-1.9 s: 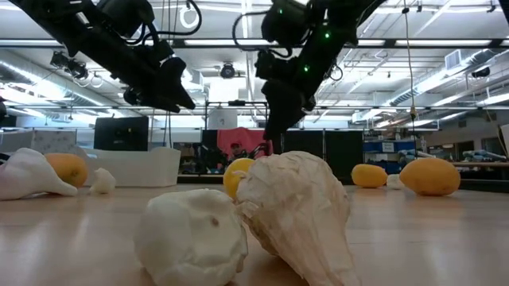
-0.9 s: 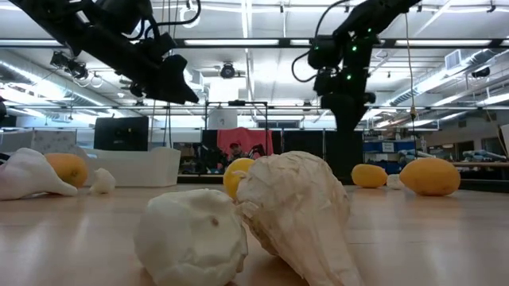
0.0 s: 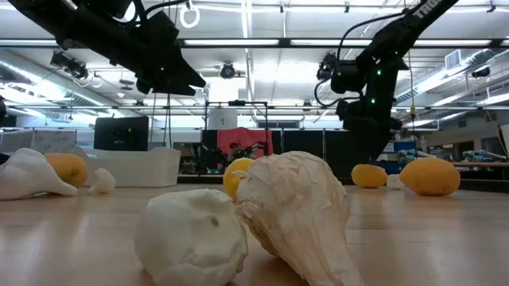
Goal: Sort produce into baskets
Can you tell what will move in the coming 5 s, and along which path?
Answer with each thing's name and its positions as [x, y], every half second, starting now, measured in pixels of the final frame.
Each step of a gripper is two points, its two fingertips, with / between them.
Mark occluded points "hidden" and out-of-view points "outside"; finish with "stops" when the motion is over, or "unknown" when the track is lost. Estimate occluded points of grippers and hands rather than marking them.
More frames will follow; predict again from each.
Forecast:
orange mango: [369, 176] [369, 176] [333, 143] [297, 110] [262, 78] [261, 77] [194, 65] [83, 44] [16, 32] hidden hidden
robot's left gripper: [196, 93]/[206, 85] [192, 100]/[201, 93] [193, 102]/[203, 90] [223, 88]/[229, 64] [246, 82]/[252, 59] [261, 79]/[270, 59] [230, 72]/[234, 61] [136, 65]/[128, 39] outside outside [2, 97]/outside
robot's right gripper: [364, 164]/[374, 161] [363, 180]/[374, 179] [313, 149]/[320, 153] [257, 88]/[263, 88] [255, 81]/[262, 82] [255, 80]/[261, 81] [260, 91]/[272, 93] [274, 118]/[285, 117] [277, 127]/[282, 125] [275, 126]/[281, 123] [282, 164]/[290, 158]

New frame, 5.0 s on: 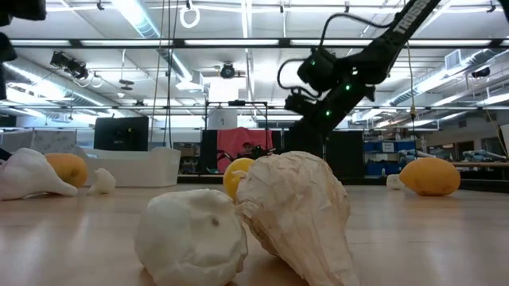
yellow lemon: hidden hidden hidden [248, 130] [230, 94] [224, 76] [221, 70] [199, 75] hidden hidden hidden
robot's left gripper: [2, 97]/outside [61, 76]/[55, 50] [88, 62]/[89, 30] [121, 86]/[135, 65] [176, 86]/[190, 60] [207, 86]/[220, 55] [226, 89]/[233, 57] [215, 84]/[219, 61] [67, 114]/[57, 93] outside outside
robot's right gripper: [282, 164]/[290, 158] [277, 176]/[284, 173] [273, 171]/[276, 170] [239, 124]/[242, 122] [225, 88]/[229, 82] [221, 73]/[224, 67] [219, 66]/[222, 59] [217, 59]/[220, 56] [226, 81]/[234, 83] [228, 90]/[236, 91] [227, 91]/[236, 93]

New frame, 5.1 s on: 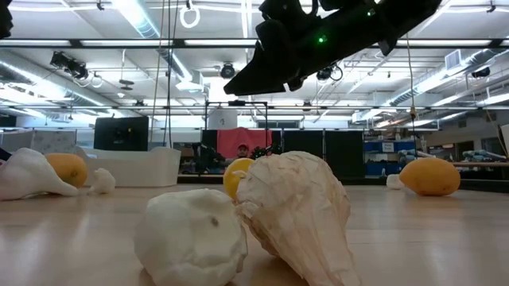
orange mango: [62, 171] [62, 171] [62, 171] [62, 171] [62, 171] [61, 171] [58, 171] [61, 157] [58, 116] hidden hidden
robot's left gripper: outside outside [42, 117]/[24, 117] [63, 136]/[68, 141] [73, 143]/[58, 149] [89, 153]/[53, 162] [71, 171]/[31, 182] [68, 160]/[44, 170] [55, 108]/[26, 108] outside outside
robot's right gripper: [227, 90]/[236, 93] [227, 90]/[236, 93] [228, 93]/[238, 98] [228, 93]/[238, 98] [232, 101]/[242, 105] [236, 109]/[245, 111] [237, 110]/[246, 113] [236, 110]/[245, 114] [234, 102]/[238, 112] [223, 63]/[228, 78] [233, 93]/[236, 97]

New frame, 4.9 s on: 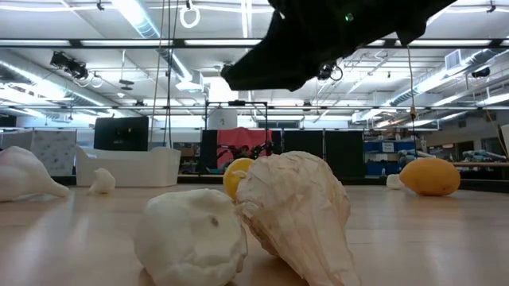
yellow lemon: [246, 180] [246, 180] [241, 177] [233, 170] [224, 164] [196, 109] [184, 85] hidden hidden hidden hidden
robot's left gripper: outside outside [13, 74]/outside [78, 67]/[69, 38] [137, 72]/[128, 56] [187, 79]/[185, 71] [190, 86]/[187, 74] [169, 83]/[164, 76] [14, 65]/outside outside outside
robot's right gripper: [228, 78]/[233, 87] [253, 126]/[247, 126] [260, 166]/[244, 156] [257, 182]/[241, 173] [244, 171]/[238, 169] [204, 97]/[202, 105] [193, 74]/[193, 82] [199, 83]/[201, 92] [280, 92]/[280, 99] [312, 85]/[314, 91] [357, 117]/[354, 116]

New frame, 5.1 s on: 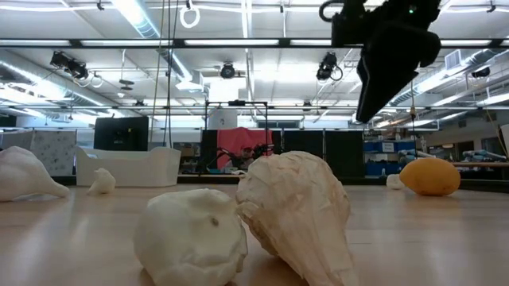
orange mango: [429, 176] [429, 176] [429, 176] [422, 176] [375, 160] [308, 118] [275, 75] [269, 62] [249, 53] hidden hidden
robot's left gripper: outside outside outside [131, 92]/[110, 79] [239, 76]/[246, 55] [255, 79]/[274, 52] [263, 69]/[282, 48] [268, 60]/[283, 44] [260, 57]/[270, 47] [166, 58]/[165, 43] outside
robot's right gripper: [363, 122]/[360, 120] [413, 138]/[399, 133] [448, 164]/[425, 157] [445, 188]/[425, 181] [396, 184]/[383, 179] [283, 105]/[284, 105] [271, 86]/[273, 87] [261, 64]/[264, 70] [267, 77]/[271, 84] [291, 116]/[297, 124] [295, 118]/[301, 126]

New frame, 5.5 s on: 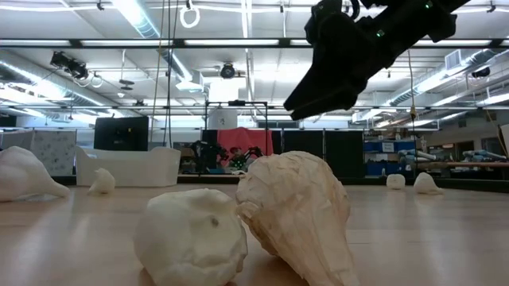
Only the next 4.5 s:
white garlic bulb: [21, 176] [21, 176] [21, 176] [21, 176] [21, 176] [21, 176] [29, 176] [81, 162] [174, 101] [225, 57]
robot's left gripper: outside outside outside outside [8, 99]/[0, 93] [26, 141]/[15, 141] [7, 172]/outside [61, 171]/[52, 170] [180, 100]/[183, 90] [219, 68]/[226, 57]
robot's right gripper: [287, 107]/[293, 117] [273, 81]/[277, 98] [275, 88]/[280, 104] [271, 88]/[279, 106] [271, 87]/[279, 106] [278, 93]/[284, 110] [288, 110]/[294, 126] [282, 98]/[289, 118] [277, 57]/[277, 82] [268, 35]/[272, 55]

